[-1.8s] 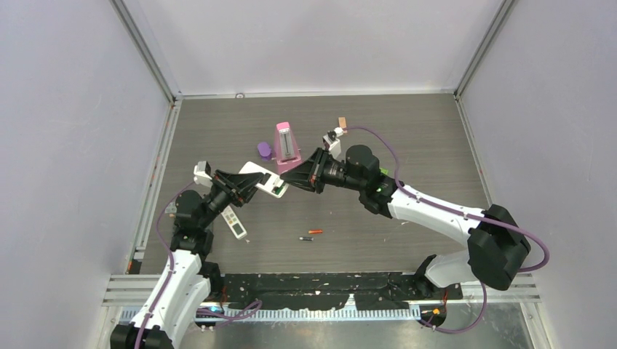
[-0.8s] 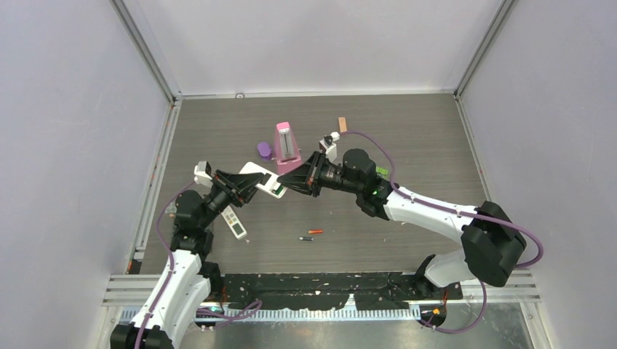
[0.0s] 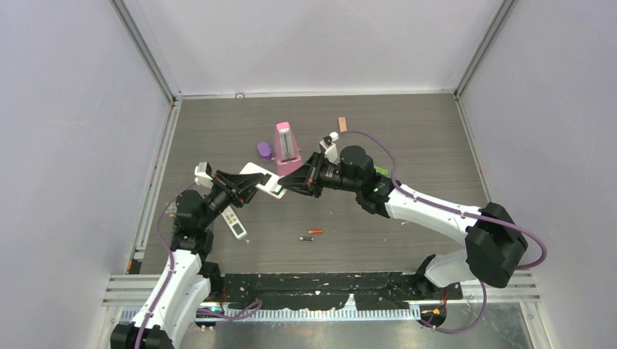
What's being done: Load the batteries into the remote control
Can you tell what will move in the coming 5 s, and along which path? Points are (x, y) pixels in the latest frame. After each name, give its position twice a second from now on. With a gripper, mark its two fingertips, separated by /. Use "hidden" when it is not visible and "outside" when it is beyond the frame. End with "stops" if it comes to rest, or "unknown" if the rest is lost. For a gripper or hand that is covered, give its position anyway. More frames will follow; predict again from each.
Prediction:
red and white remote control: (264, 179) (264, 179) (264, 179) (264, 179) (264, 179) (262, 176) (258, 172) (254, 169) (259, 171) (268, 176) (271, 181)
robot's left gripper: (263, 177)/(262, 174) (263, 177)/(262, 174) (263, 177)/(262, 174) (263, 176)/(261, 173) (262, 175)/(261, 172) (261, 172)/(260, 170) (258, 170)/(256, 167) (253, 165)/(252, 162) (263, 170)/(263, 168) (268, 172)/(268, 171) (274, 176)/(274, 177)
robot's right gripper: (279, 183)/(280, 184) (282, 186)/(284, 189) (281, 185)/(286, 191) (282, 186)/(289, 194) (282, 186)/(287, 193) (276, 183)/(281, 188) (272, 179)/(275, 182) (266, 171)/(269, 174) (265, 179)/(276, 185) (289, 177)/(300, 172) (289, 205)/(295, 192)

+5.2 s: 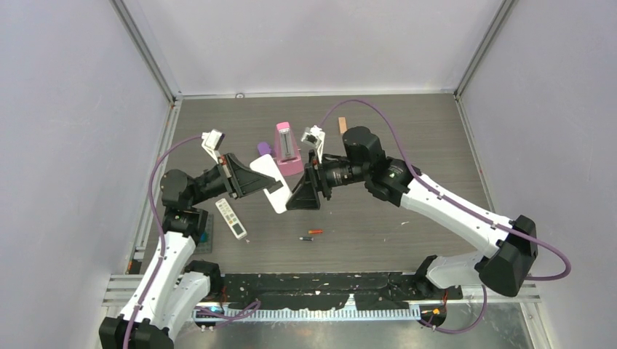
red and white remote control: (272, 183) (270, 184) (268, 183) (267, 180) (268, 181) (291, 161) hidden hidden (423, 174) stops
robot's left gripper: (275, 178)/(274, 178) (275, 179)/(275, 180) (273, 178)/(273, 179) (272, 174)/(272, 175) (272, 175)/(272, 176) (269, 179)/(272, 185) (261, 185)/(272, 187) (259, 188)/(271, 188) (258, 192)/(270, 192) (256, 195)/(269, 194) (254, 197)/(268, 196)
robot's right gripper: (287, 206)/(291, 194) (279, 207)/(280, 203) (275, 205)/(276, 203) (271, 200)/(274, 199) (272, 198)/(273, 196) (290, 179)/(294, 177) (401, 150)/(408, 151) (433, 175)/(439, 174) (430, 181)/(436, 180) (418, 183)/(434, 181) (404, 164)/(424, 166)

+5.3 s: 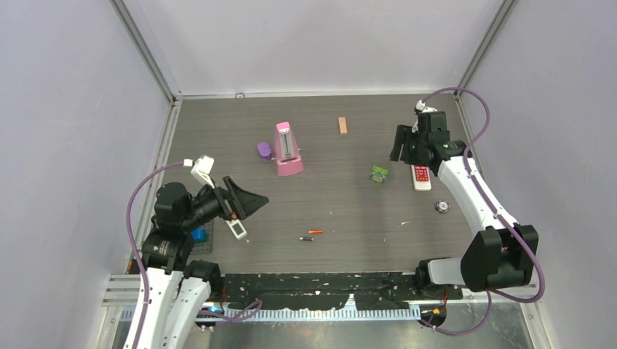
slim white remote control: (230, 219) (230, 219) (231, 219) (236, 215) (258, 199) (281, 181) (279, 182) (277, 182) (279, 183) (280, 181) (284, 175)
robot's left gripper: (253, 197)/(268, 196) (219, 212)/(243, 198) (228, 222)/(245, 211) (233, 219)/(239, 215) (256, 197)/(263, 195) (284, 181)/(283, 184) (281, 184)/(277, 188) (281, 186)/(277, 190) (282, 187)/(279, 190) (284, 181)/(279, 189) (268, 164)/(278, 175)
robot's right gripper: (392, 156)/(411, 159) (345, 162)/(362, 161) (337, 180)/(354, 178) (339, 180)/(355, 179) (324, 173)/(338, 169) (294, 166)/(301, 157) (283, 165)/(284, 156) (282, 169)/(282, 157) (276, 164)/(278, 157) (273, 162)/(277, 160) (288, 150)/(293, 157)

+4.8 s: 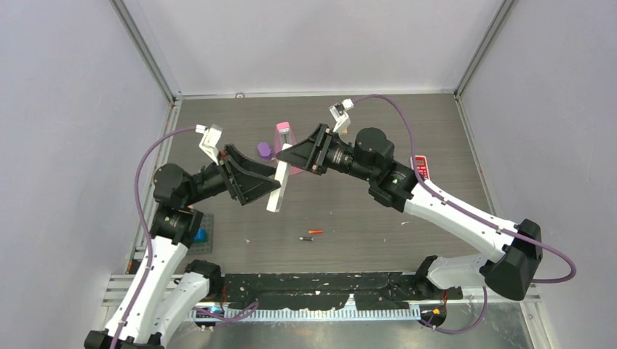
slim white remote control: (280, 178) (287, 172) (285, 169) (285, 171) (288, 179) (291, 186) (291, 190) (290, 190) (288, 190) (282, 187) (280, 189)
robot's left gripper: (276, 170)/(280, 181) (271, 166)/(283, 179) (279, 169)/(285, 172) (279, 173)/(283, 175) (284, 193)/(287, 197) (289, 195)/(291, 197) (290, 193)/(291, 195) (289, 193)/(290, 194) (286, 192)/(286, 193) (280, 189)/(280, 190) (278, 190)/(280, 190)
robot's right gripper: (278, 155)/(283, 158) (292, 150)/(298, 160) (291, 149)/(296, 160) (285, 147)/(297, 166) (306, 183)/(311, 168) (305, 194)/(308, 178) (299, 189)/(302, 179) (298, 185)/(299, 178) (297, 185)/(296, 181) (301, 176)/(301, 173) (300, 176)/(302, 174)

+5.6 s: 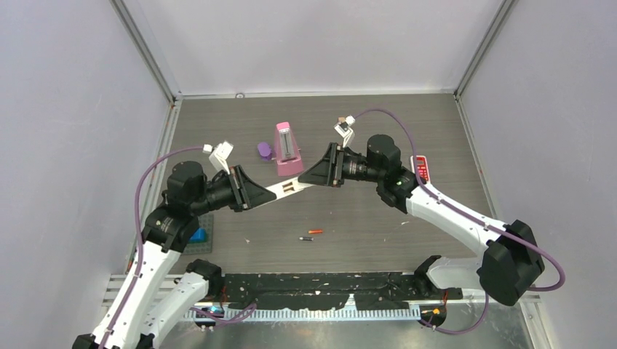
slim white remote control: (277, 192) (270, 200) (267, 201) (267, 205) (272, 213) (278, 222) (278, 223) (278, 223) (277, 224) (274, 219) (262, 189)
white battery cover: (303, 183) (303, 191) (307, 197) (322, 211) (324, 213) stops
robot's left gripper: (273, 194)/(276, 194) (273, 201)/(276, 200) (268, 201)/(272, 200) (270, 206)/(274, 206) (273, 208)/(276, 209) (276, 218)/(278, 220) (276, 222)/(277, 225) (276, 223)/(277, 226) (276, 225)/(276, 228) (276, 218)/(277, 226) (272, 181)/(276, 191)
robot's right gripper: (299, 179)/(304, 179) (298, 186)/(302, 188) (305, 192)/(306, 192) (323, 214)/(326, 214) (324, 206)/(345, 206) (302, 214)/(313, 202) (302, 205)/(317, 191) (299, 214)/(303, 195) (295, 237)/(294, 217) (293, 233)/(293, 228) (277, 209)/(277, 206)

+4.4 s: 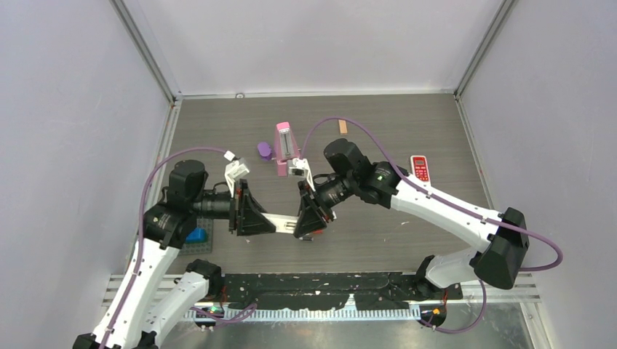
slim white remote control: (276, 223) (262, 191) (261, 171) (259, 171) (257, 171) (242, 183) (238, 186) (235, 185) (237, 185) (241, 186) (245, 186)
robot's left gripper: (276, 222)/(277, 228) (272, 184)/(277, 195) (265, 168)/(266, 172) (267, 166)/(268, 167) (266, 165)/(267, 166) (243, 176)/(247, 176) (241, 180)/(246, 180) stops
robot's right gripper: (295, 234)/(294, 229) (278, 213)/(279, 209) (272, 193)/(272, 191) (268, 195)/(268, 193) (266, 196)/(268, 191) (295, 197)/(302, 190) (306, 235)/(311, 228) (300, 243)/(305, 235) (302, 239)/(307, 231) (305, 239)/(308, 234) (305, 227)/(306, 225)

